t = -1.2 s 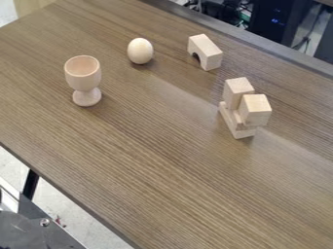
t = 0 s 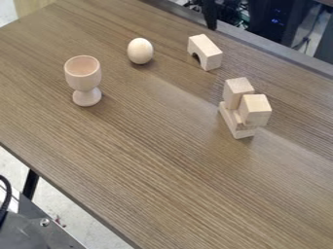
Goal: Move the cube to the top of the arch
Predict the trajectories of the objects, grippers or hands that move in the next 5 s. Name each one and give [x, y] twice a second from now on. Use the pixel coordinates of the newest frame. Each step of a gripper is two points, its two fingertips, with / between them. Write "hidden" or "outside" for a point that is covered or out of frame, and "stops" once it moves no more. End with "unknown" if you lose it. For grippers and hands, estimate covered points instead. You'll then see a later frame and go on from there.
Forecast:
wooden cube: [238, 93] [238, 93] [238, 93] [238, 93] [238, 93] [238, 93] [237, 94] [236, 90] [234, 64] [232, 33] [224, 20]
black robot gripper: [212, 30]/[256, 28] [209, 48]/[252, 47] [205, 67]/[247, 66] [208, 78]/[250, 76] [216, 83]/[259, 82] [217, 84]/[259, 83] [220, 89]/[256, 87] [222, 89]/[252, 86] [221, 63]/[250, 59] [219, 33]/[247, 28] [210, 21]/[237, 14]

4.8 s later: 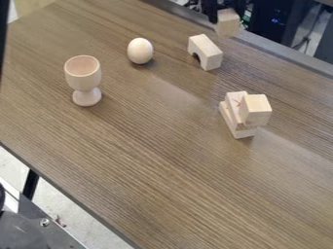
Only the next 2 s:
wooden cube: [226, 23] [220, 18] [213, 20] [209, 24] [207, 30]
black robot gripper: [213, 23]/[240, 17] [206, 18]/[233, 12] [201, 19]/[227, 13] [197, 24]/[223, 18] [196, 29]/[220, 24]

